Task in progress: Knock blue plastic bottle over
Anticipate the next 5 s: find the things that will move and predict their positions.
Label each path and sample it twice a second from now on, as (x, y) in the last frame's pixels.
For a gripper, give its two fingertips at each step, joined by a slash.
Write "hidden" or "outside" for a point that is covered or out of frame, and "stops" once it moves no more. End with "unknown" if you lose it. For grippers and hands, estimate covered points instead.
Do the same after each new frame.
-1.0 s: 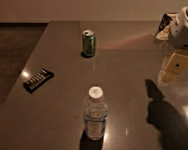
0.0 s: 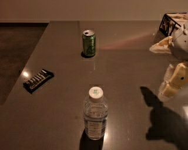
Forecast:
clear plastic water bottle: (95, 114) (95, 114) (95, 114) (95, 114) (95, 114) (96, 111) (98, 101) (101, 91) (102, 82) (112, 82) (120, 83)
robot gripper: (150, 50)/(162, 100) (138, 62)/(155, 120) (121, 71)/(135, 136) (106, 76)/(116, 142) (96, 82)/(102, 146) (91, 86)/(93, 142) (93, 80)/(93, 124) (94, 74)/(92, 106) (94, 66)/(93, 94) (102, 69)/(107, 93) (109, 74)/(116, 96)

